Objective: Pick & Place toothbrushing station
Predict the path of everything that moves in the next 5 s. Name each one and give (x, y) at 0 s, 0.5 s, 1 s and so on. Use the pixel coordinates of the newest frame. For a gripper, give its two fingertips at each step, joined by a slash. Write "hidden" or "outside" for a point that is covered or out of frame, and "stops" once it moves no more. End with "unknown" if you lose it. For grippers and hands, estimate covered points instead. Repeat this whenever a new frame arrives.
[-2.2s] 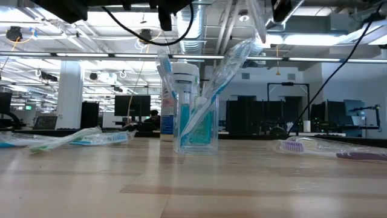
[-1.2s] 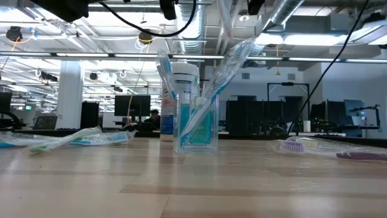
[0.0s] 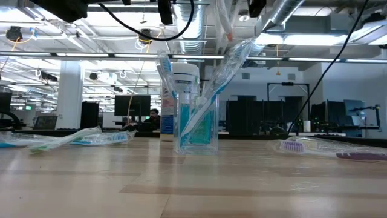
wrapped orange toothbrush: (224, 13) (217, 22) (208, 34) (198, 50) (193, 64) (192, 78) (193, 88) (193, 85) (191, 74) (192, 83) (192, 93)
robot's left gripper: outside outside outside (201, 29)/(201, 29) (197, 40)/(197, 40) (199, 62)/(199, 61) (199, 67)/(200, 66) (198, 70)/(202, 63) (195, 56)/(202, 39) (194, 62)/(200, 47) (190, 59)/(196, 45)
robot's right gripper: outside outside outside outside outside outside outside outside outside outside outside/(227, 1)

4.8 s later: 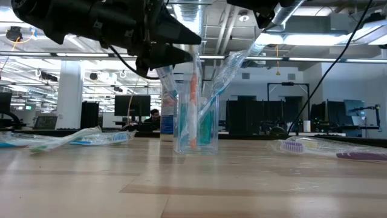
wrapped orange toothbrush: (193, 92) (189, 93) (185, 94) (188, 102) stops
wrapped green toothbrush: (65, 140) (65, 140) (65, 140) (65, 140) (65, 140) (65, 140) (65, 140) (65, 140) (62, 139) (57, 139) (57, 130)
robot's left gripper: (194, 58)/(200, 42) (187, 59)/(192, 48) (170, 39)/(173, 26) (147, 42)/(148, 30) (116, 77)/(119, 67) (95, 102)/(103, 95) (80, 128)/(91, 123) (85, 135)/(97, 129) (90, 132)/(95, 130) (93, 131)/(93, 131) (99, 122)/(99, 122)

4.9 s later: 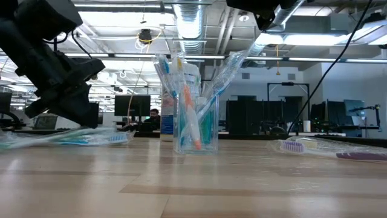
wrapped green toothbrush: (53, 138) (74, 99) (96, 60) (108, 29) (130, 14) (145, 14) (157, 17) (167, 20) (169, 21) (172, 22) (176, 24)
robot's left gripper: (96, 127)/(96, 127) (112, 88)/(112, 88) (126, 41)/(126, 41) outside outside outside outside outside outside outside outside
robot's right gripper: outside/(227, 2) outside/(227, 2) outside/(227, 2) outside outside outside outside outside outside outside outside

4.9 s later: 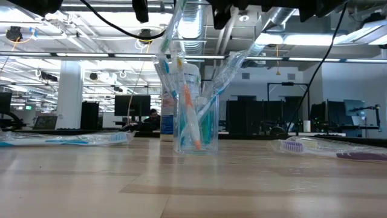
wrapped green toothbrush: (174, 23) (185, 30) (196, 36) (200, 48) (200, 66) (198, 79) (197, 87) (197, 89) stops
robot's right gripper: outside outside (190, 2)/(190, 4) (193, 30)/(193, 31) (188, 50)/(188, 51) (183, 67)/(183, 68) (184, 74)/(184, 77) (183, 72)/(183, 76) (178, 64)/(178, 72) (174, 57)/(174, 65) (200, 18)/(198, 28)

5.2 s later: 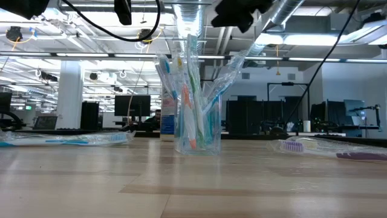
wrapped orange toothbrush: (348, 147) (348, 147) (348, 147) (348, 147) (348, 147) (348, 148) (349, 149) (349, 149) (339, 138) (316, 109) (282, 77)
robot's right gripper: (215, 12)/(212, 24) (281, 38)/(271, 49) (335, 76)/(322, 84) (333, 113)/(325, 116) (334, 135)/(328, 136) (326, 142)/(321, 141) (327, 155)/(322, 153) (324, 153)/(324, 153) (308, 137)/(308, 137) (275, 101)/(275, 101) (241, 61)/(241, 61)

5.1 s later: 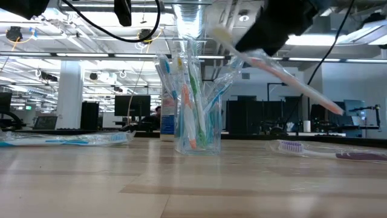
wrapped orange toothbrush: (275, 71) (252, 32) (235, 19) (228, 15) (224, 15) (218, 15) (215, 16) (215, 17) (214, 18) (203, 18) (190, 17)
robot's right gripper: (237, 53)/(237, 53) outside outside outside outside outside outside outside outside outside outside

